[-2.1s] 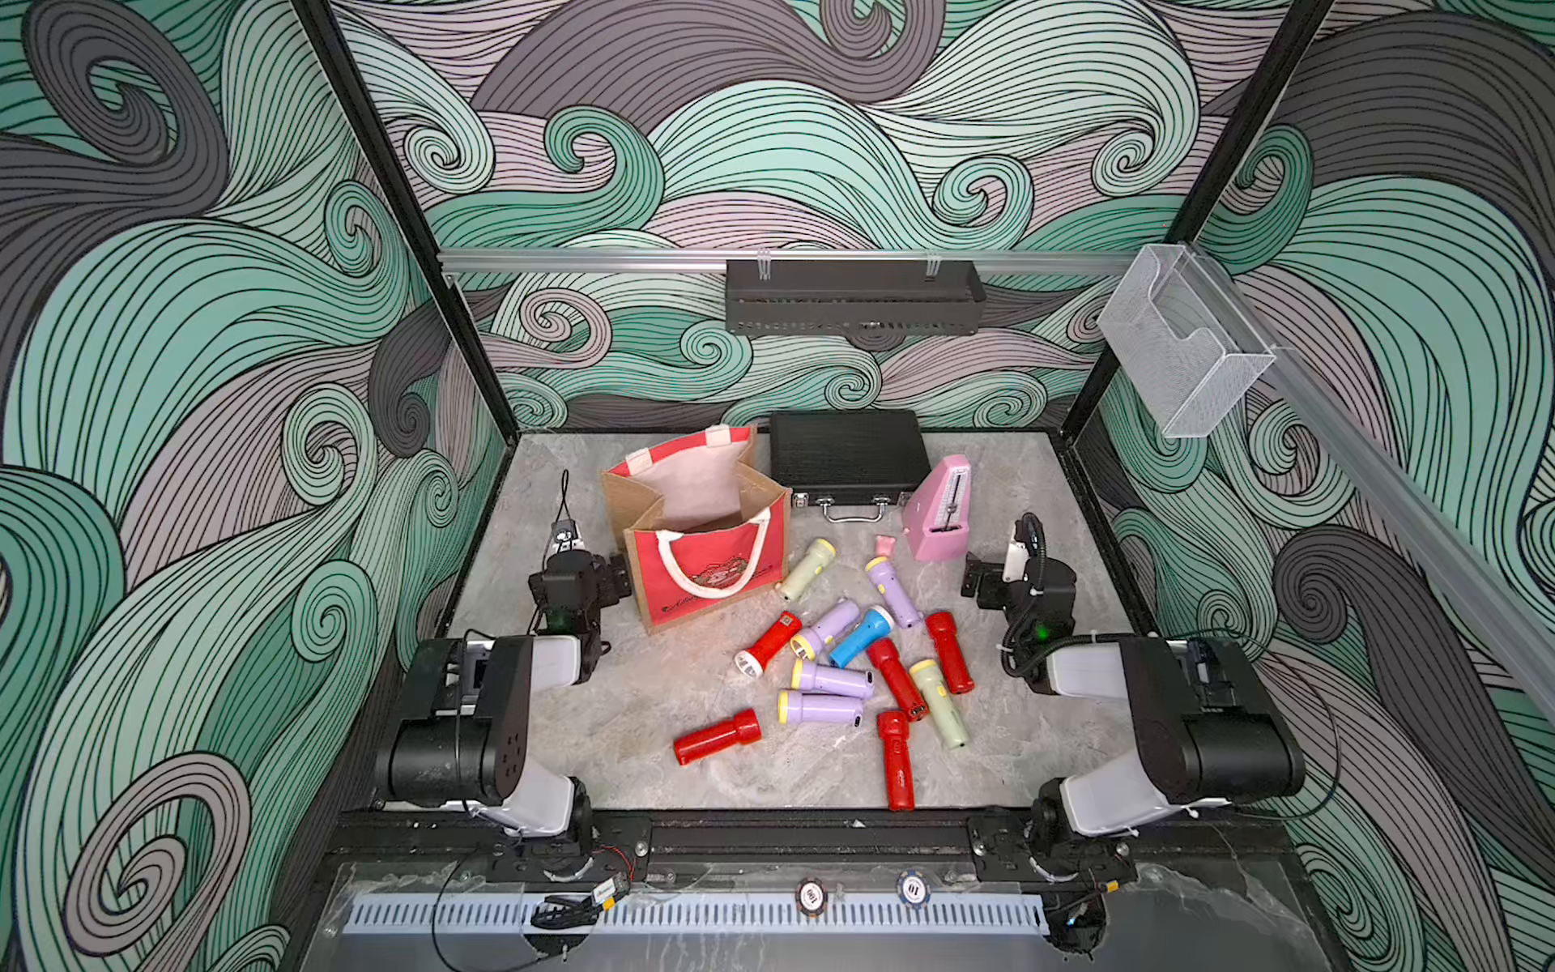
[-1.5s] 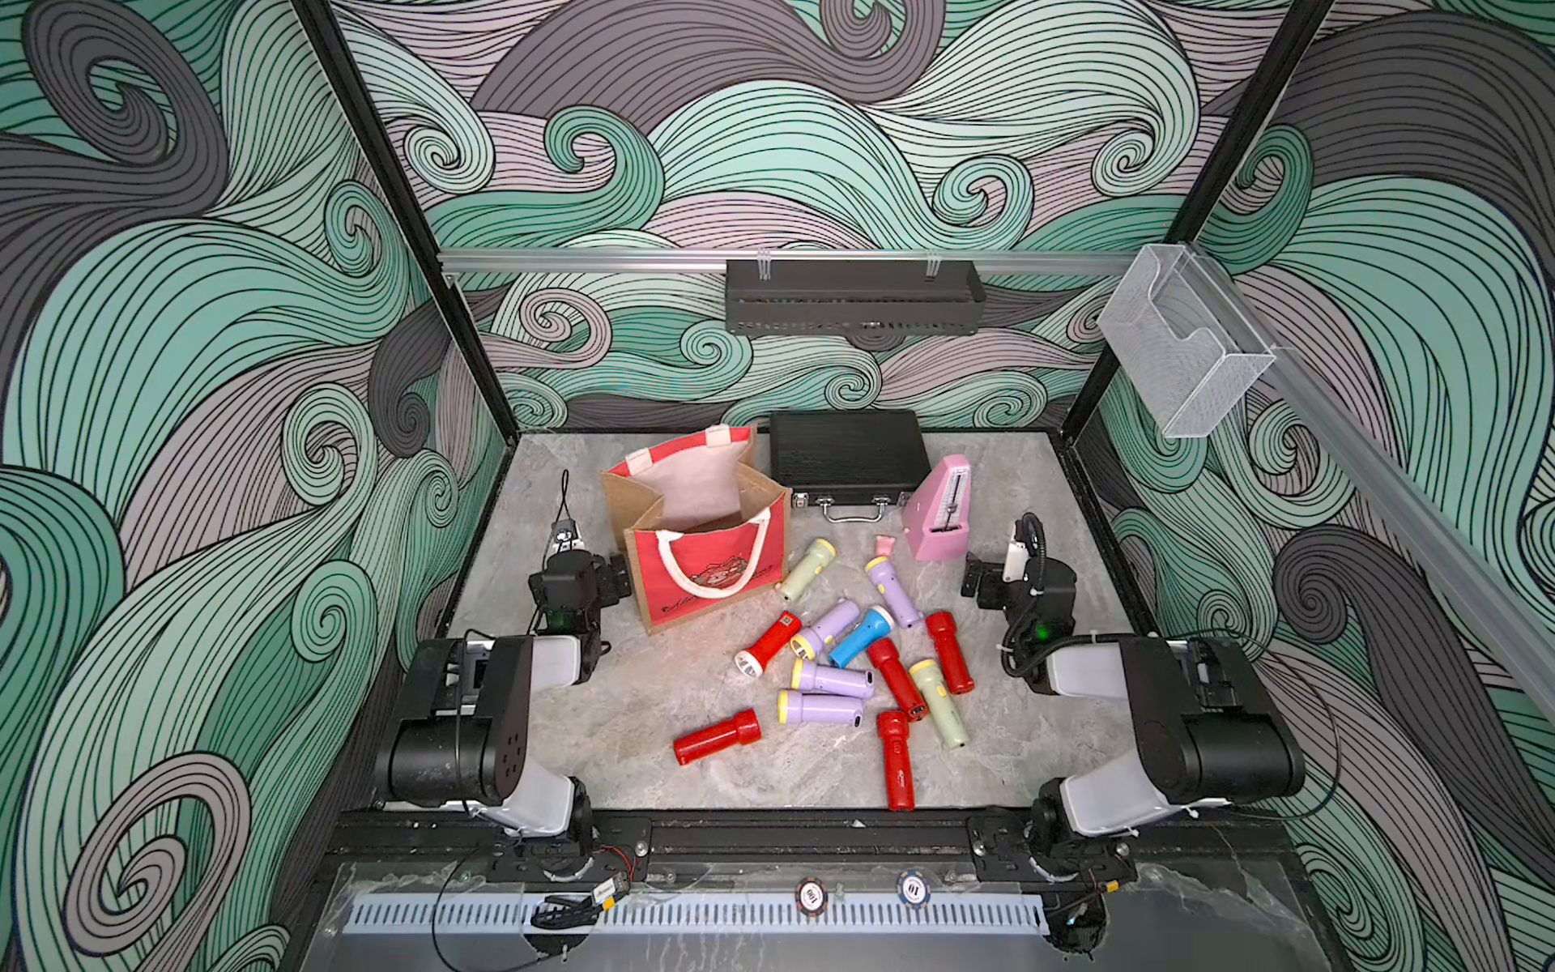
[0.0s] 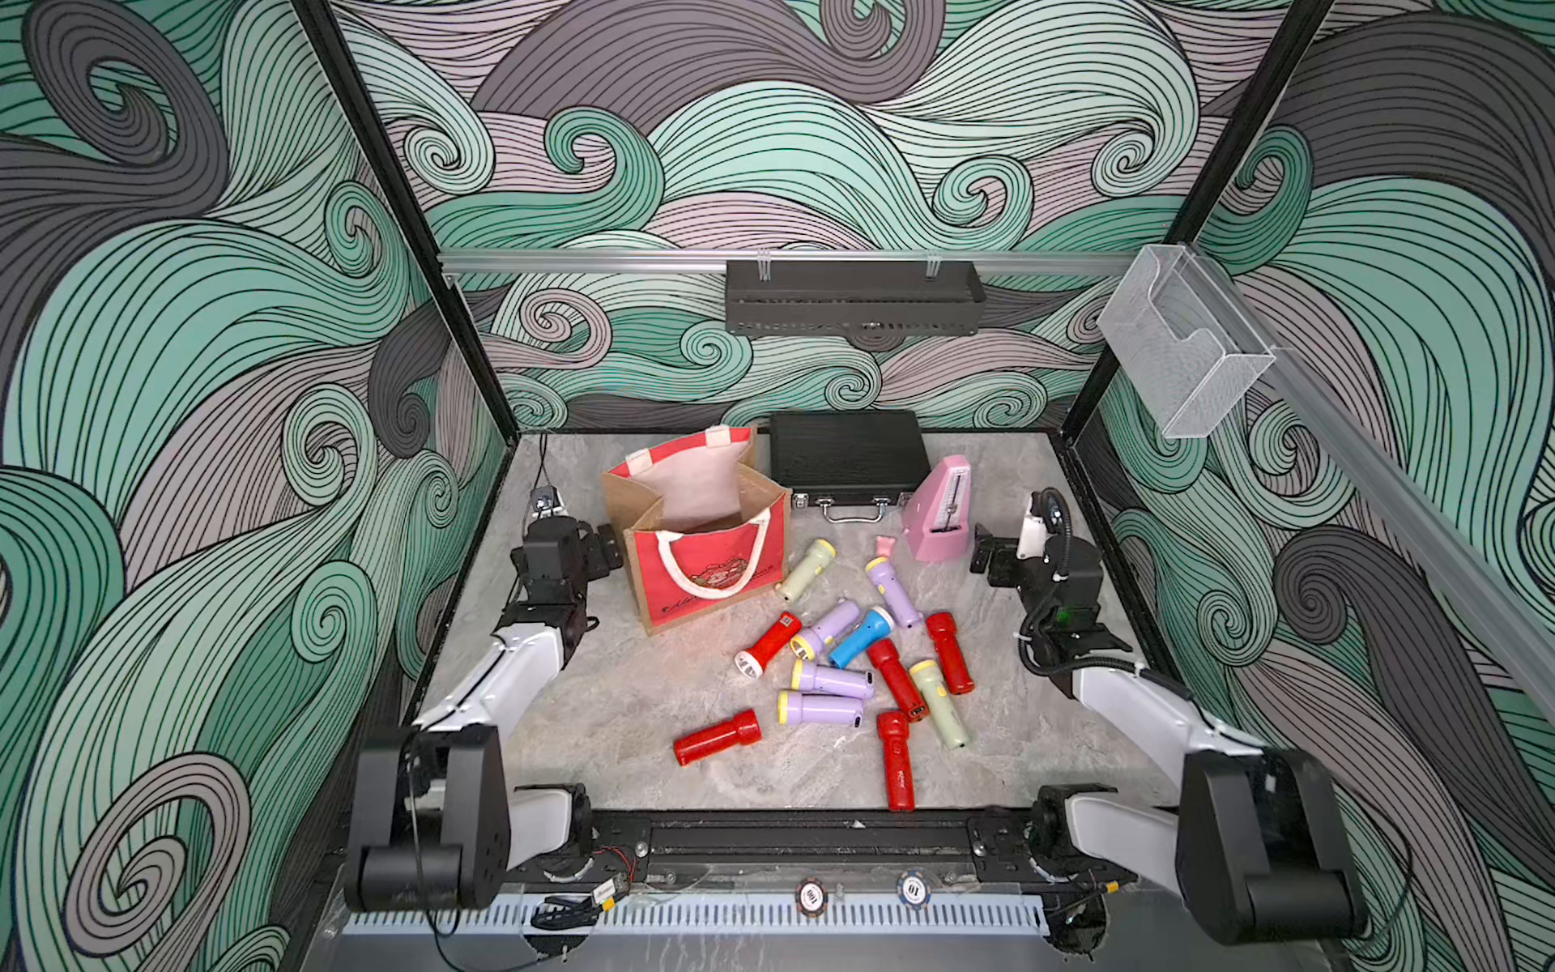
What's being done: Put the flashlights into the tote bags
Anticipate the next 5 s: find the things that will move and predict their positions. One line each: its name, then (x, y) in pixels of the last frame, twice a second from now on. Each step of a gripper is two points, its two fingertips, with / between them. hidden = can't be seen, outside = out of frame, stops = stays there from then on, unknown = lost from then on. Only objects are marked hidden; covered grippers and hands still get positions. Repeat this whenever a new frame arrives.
red flashlight: (717, 736) (717, 736) (717, 736) (717, 736) (717, 736) (717, 737) (717, 739) (719, 741) (714, 741) (722, 705) (716, 615)
robot's left gripper: (543, 546)/(604, 530) (539, 611)/(599, 572) (590, 715)/(652, 676) (665, 710)/(730, 699) (684, 716)/(747, 729) (697, 718)/(753, 739) (707, 726)/(751, 744) (711, 724)/(742, 737) (708, 732)/(730, 740) (720, 690)/(745, 695) (734, 528)/(761, 525)
robot's right gripper: (977, 528)/(1039, 531) (995, 520)/(1066, 531) (953, 633)/(1018, 635) (891, 661)/(953, 655) (875, 668)/(938, 666) (886, 670)/(949, 671) (896, 668)/(959, 672) (896, 668)/(959, 671) (896, 661)/(961, 663) (898, 655)/(962, 653) (897, 643)/(959, 629)

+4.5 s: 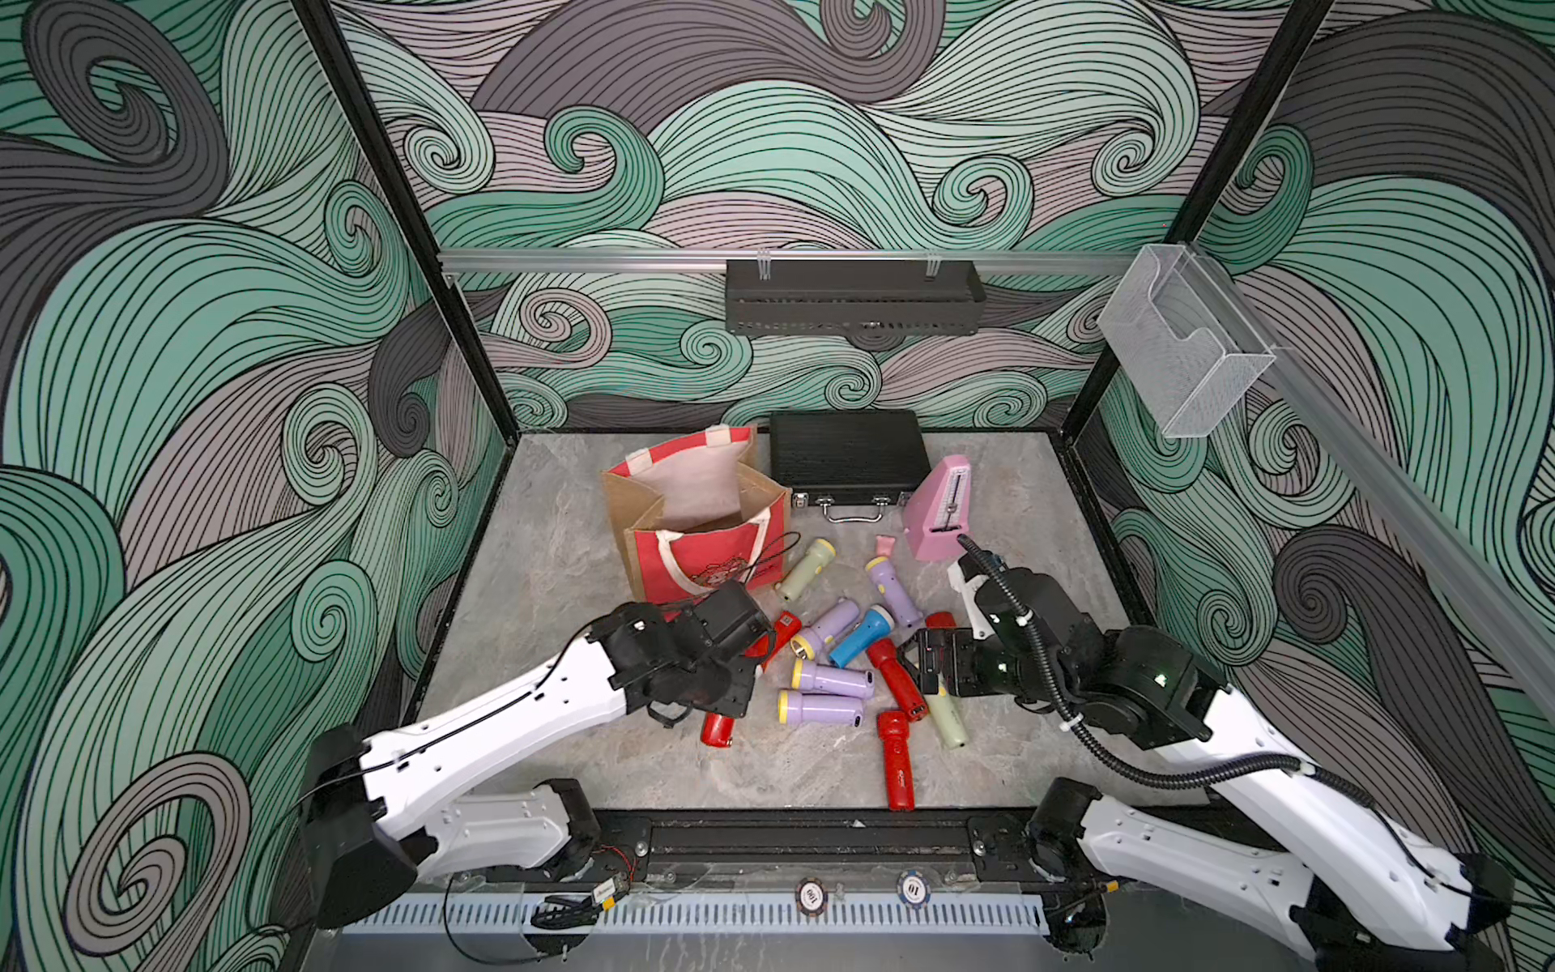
red flashlight: (722, 705) (716, 615) (710, 525) (709, 478) (714, 496) hidden hidden hidden hidden hidden hidden
robot's left gripper: (720, 690)/(745, 695) (734, 528)/(761, 525) (701, 472)/(724, 464) (699, 467)/(722, 461) (703, 502)/(724, 496) (694, 534)/(713, 528) (690, 557)/(710, 552) (684, 556)/(712, 549) (668, 534)/(721, 518) (679, 524)/(738, 510) (691, 506)/(750, 497)
robot's right gripper: (898, 655)/(962, 653) (897, 643)/(959, 629) (885, 640)/(948, 623) (879, 611)/(944, 606) (889, 605)/(950, 603) (897, 602)/(958, 605) (924, 621)/(985, 636) (937, 631)/(997, 654) (932, 637)/(985, 655) (931, 643)/(975, 656) (934, 644)/(971, 655)

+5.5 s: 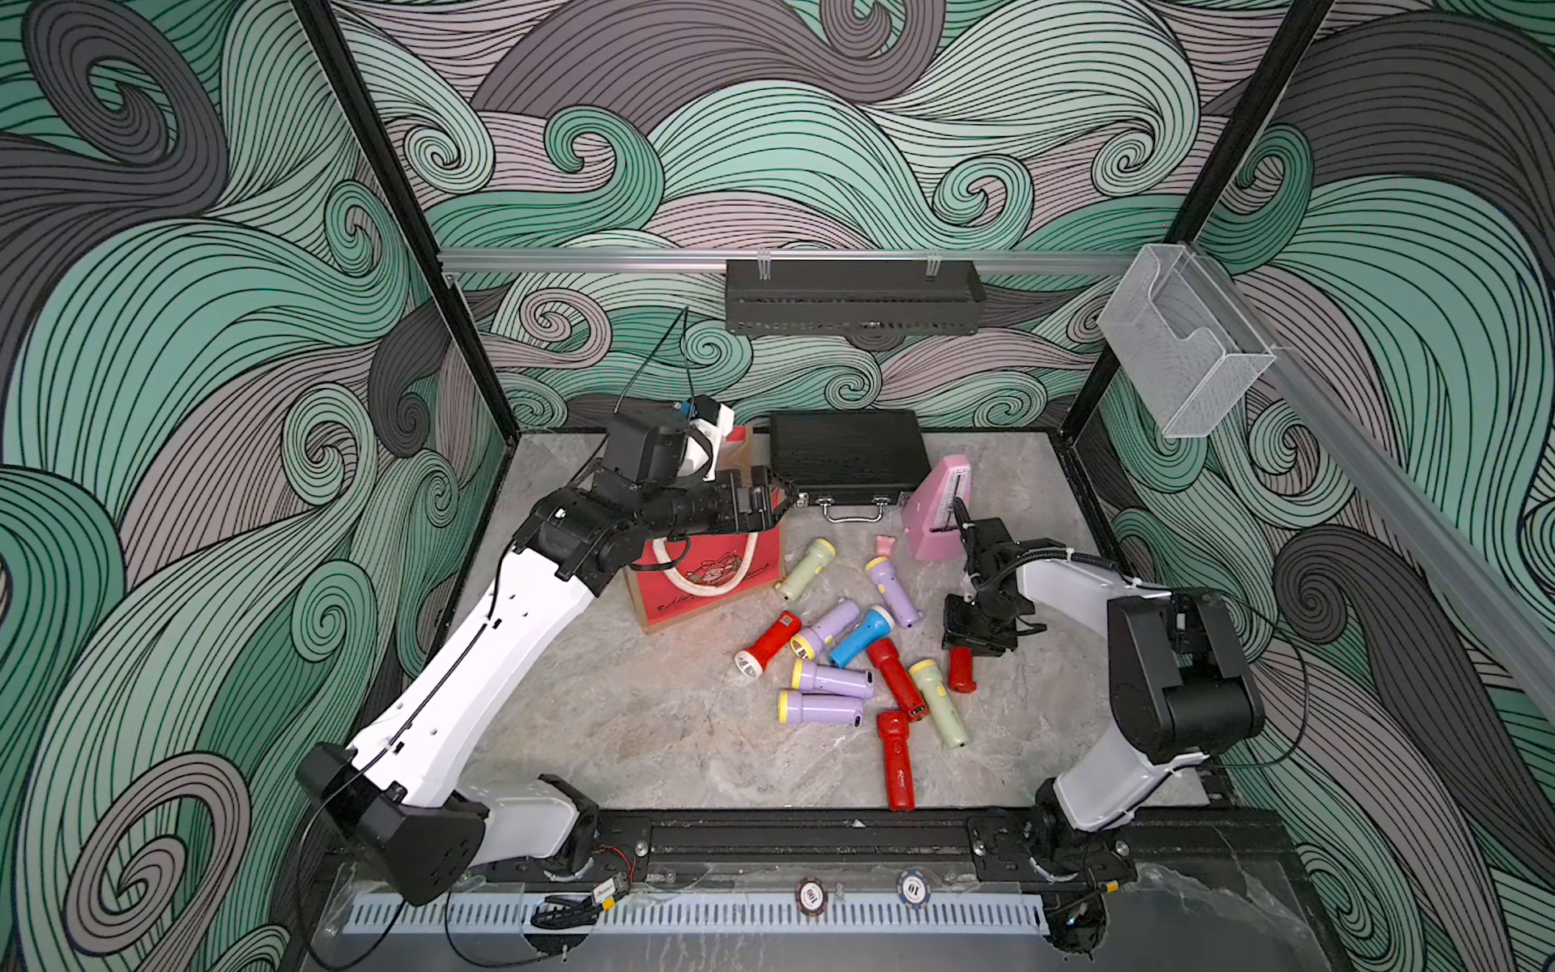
red flashlight: (960, 651) (961, 629) (950, 532) (935, 509) (927, 504) (926, 507) (922, 510) (884, 486) (726, 445) (709, 481) hidden
robot's left gripper: (740, 500)/(796, 495) (776, 517)/(826, 510) (820, 531)/(866, 526) (867, 517)/(911, 513) (890, 525)/(929, 523) (911, 523)/(938, 522) (914, 532)/(932, 532) (872, 511)/(892, 513) (721, 474)/(745, 470) (696, 493)/(719, 487) (702, 522)/(723, 517)
robot's right gripper: (946, 647)/(969, 653) (946, 624)/(967, 631) (939, 519)/(954, 531) (922, 494)/(933, 508) (914, 485)/(925, 500) (911, 486)/(922, 501) (908, 499)/(920, 513) (893, 477)/(925, 504) (896, 492)/(941, 517) (884, 506)/(933, 527) (895, 513)/(945, 533)

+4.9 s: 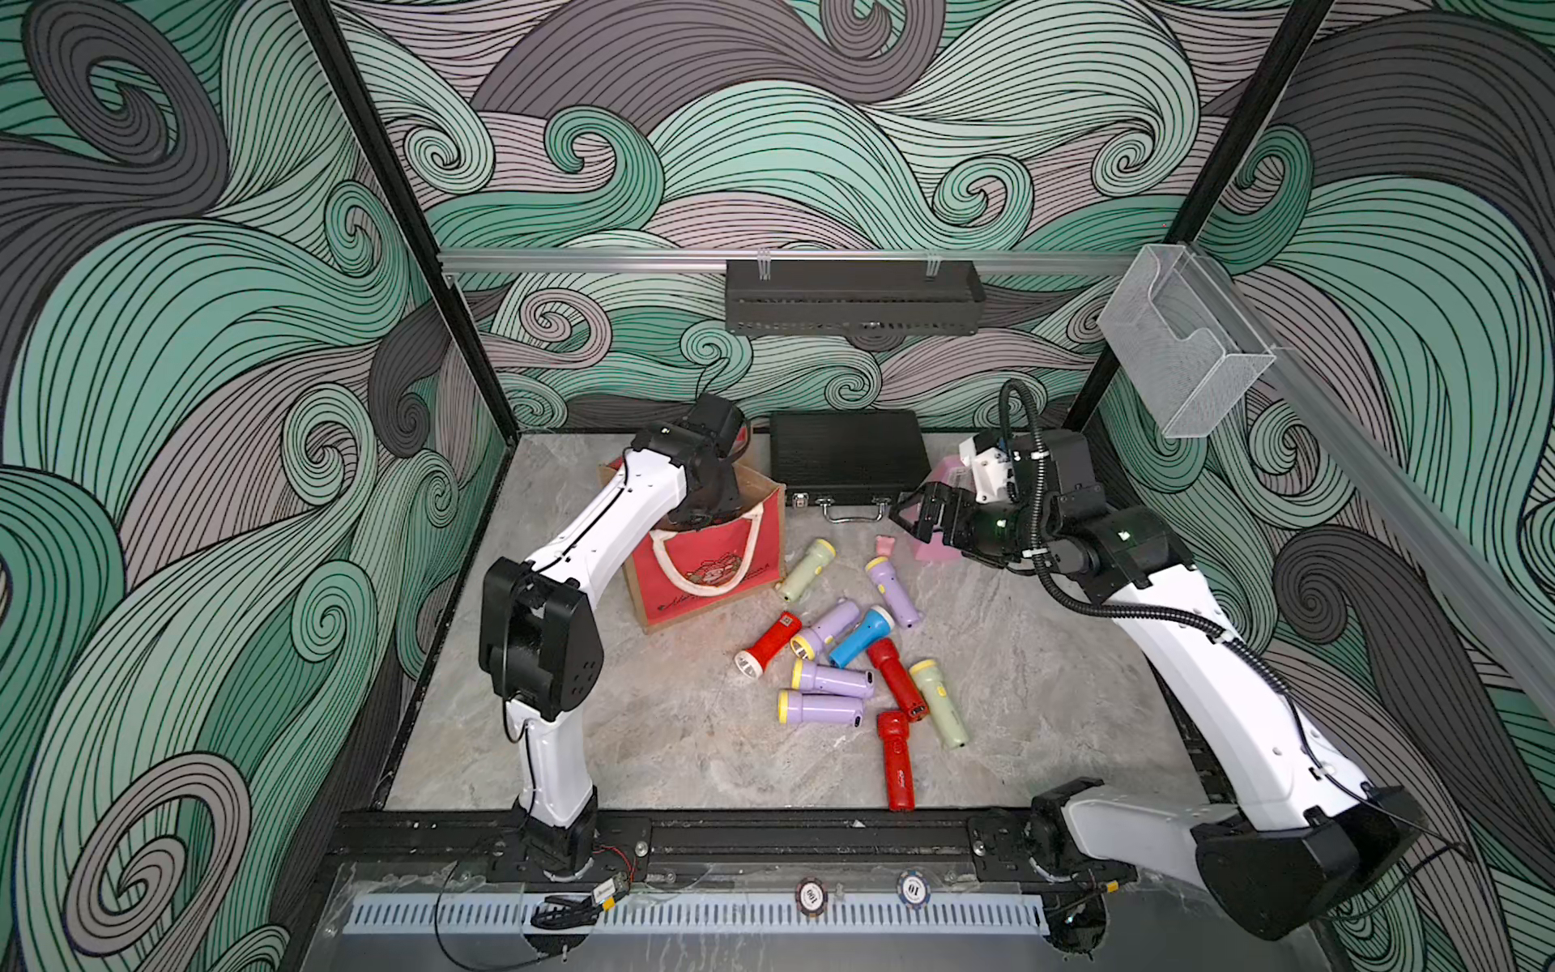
robot's left gripper: (700, 513)/(722, 508) (702, 545)/(723, 540) (704, 551)/(724, 547) (694, 542)/(732, 535) (686, 497)/(743, 486) (699, 483)/(760, 477) (738, 474)/(793, 463) (752, 467)/(801, 454) (753, 462)/(801, 450) (756, 461)/(804, 448) (779, 470)/(827, 457)
robot's right gripper: (892, 513)/(942, 533) (895, 516)/(947, 535) (895, 518)/(948, 537) (914, 562)/(969, 585) (934, 664)/(997, 685) (935, 706)/(995, 725) (934, 709)/(979, 725) (933, 717)/(970, 728) (938, 725)/(974, 734) stops

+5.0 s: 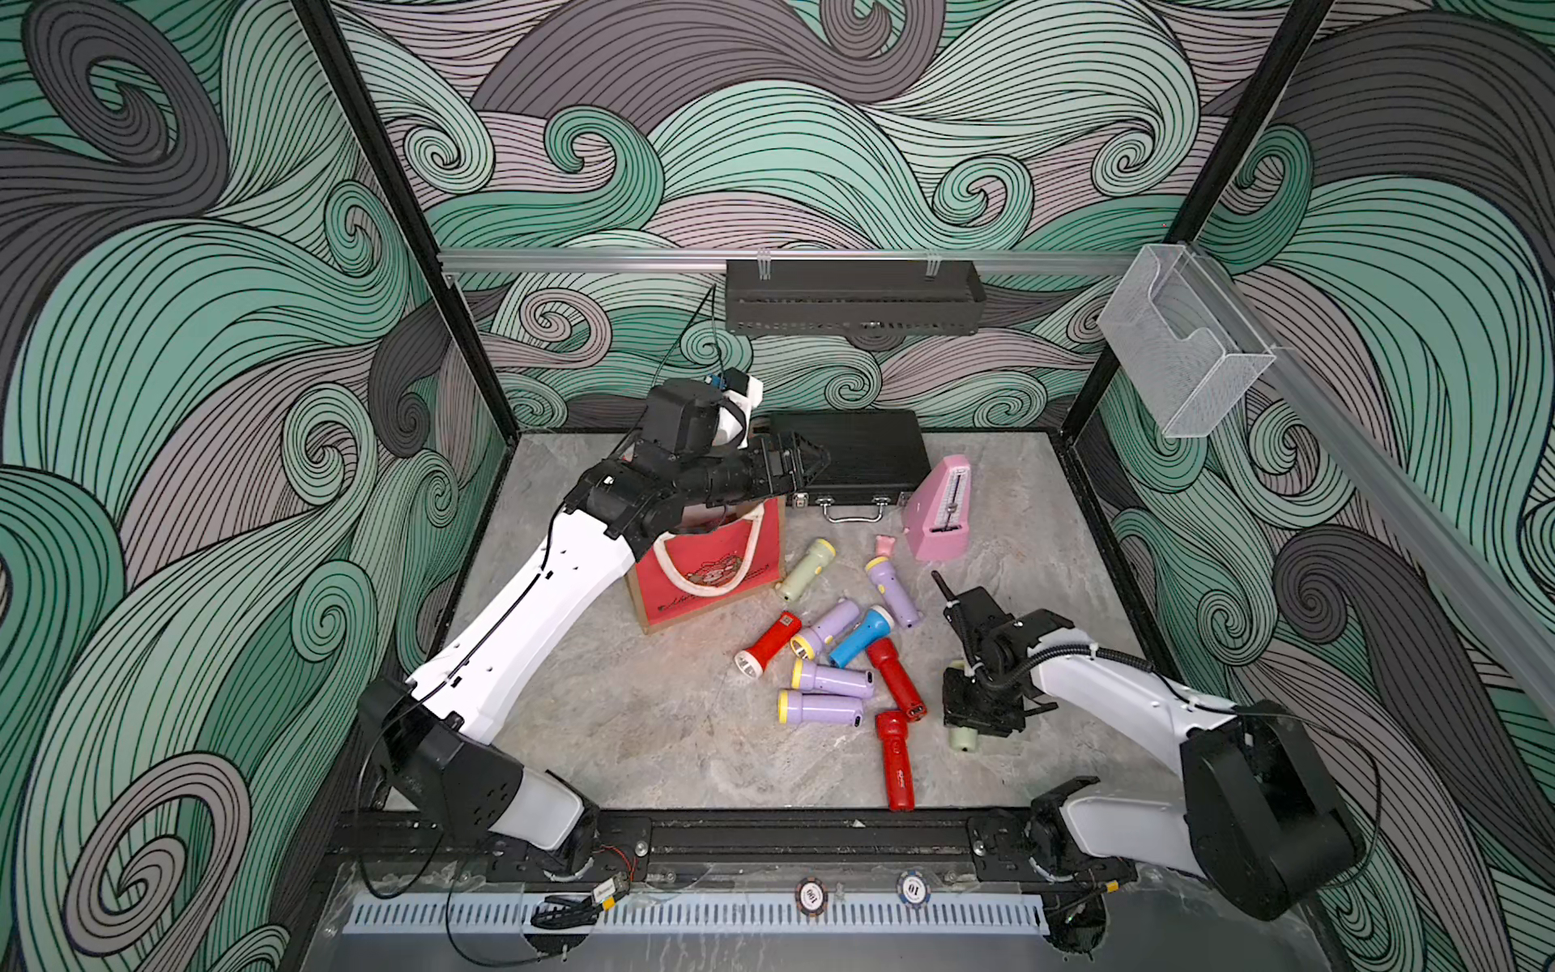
pale green flashlight: (962, 702) (971, 621) (921, 498) (884, 457) (873, 452) (874, 456) (875, 459) (872, 459) (868, 459) (842, 459) (782, 461)
robot's left gripper: (780, 471)/(828, 459) (799, 477)/(846, 466) (842, 449)/(880, 440) (857, 436)/(888, 428) (872, 424)/(895, 415) (888, 426)/(906, 417) (890, 428)/(907, 420) (888, 435)/(908, 427) (892, 437)/(907, 432) (854, 436)/(872, 428) (731, 416)/(757, 405)
robot's right gripper: (948, 724)/(972, 730) (946, 644)/(969, 649) (893, 512)/(909, 513) (853, 467)/(859, 466) (848, 472)/(851, 470) (850, 479)/(855, 477) (851, 481)/(856, 478) (848, 481)/(854, 479) (844, 482)/(851, 481) (836, 483)/(858, 479) (847, 492)/(886, 493)

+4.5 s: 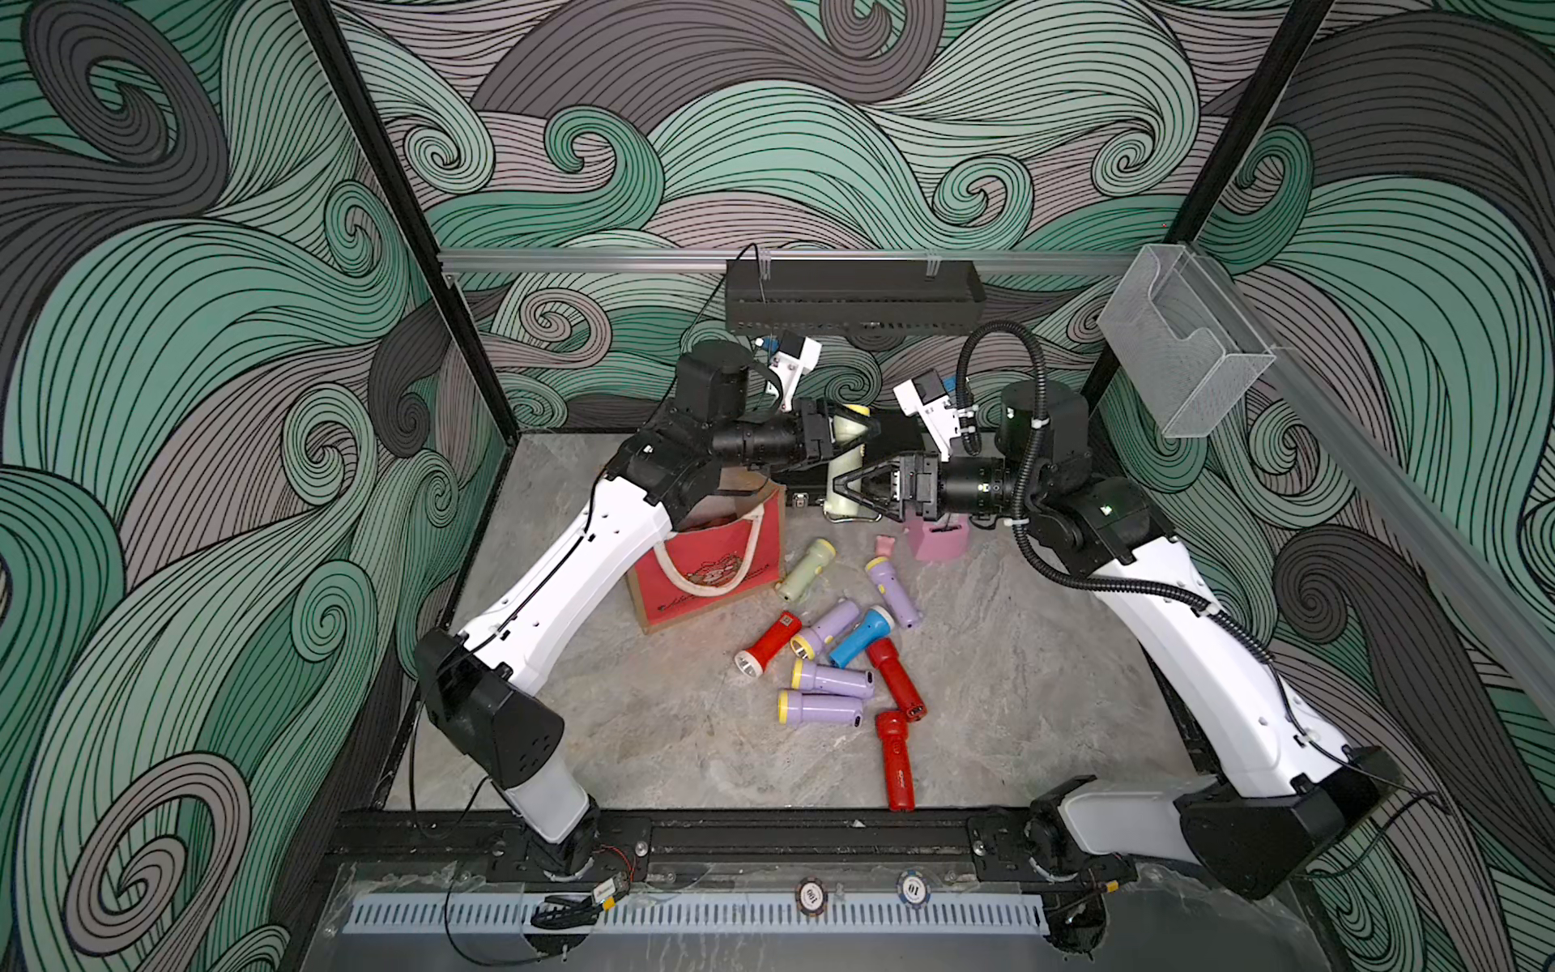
pale green flashlight: (845, 459) (786, 461) (726, 463) (704, 486) hidden hidden hidden hidden hidden hidden hidden
robot's left gripper: (861, 436)/(879, 429) (737, 420)/(763, 409) (692, 437)/(720, 428) (689, 472)/(716, 465) (689, 500)/(715, 494) (683, 534)/(707, 528) (678, 543)/(702, 537) (666, 529)/(710, 517) (662, 512)/(719, 494) (665, 502)/(724, 484) (677, 503)/(737, 489)
robot's right gripper: (836, 483)/(858, 479) (845, 491)/(884, 492) (862, 503)/(910, 506) (867, 512)/(919, 515) (880, 561)/(937, 572) (878, 587)/(932, 596) (872, 594)/(921, 599) (872, 597)/(919, 601) stops

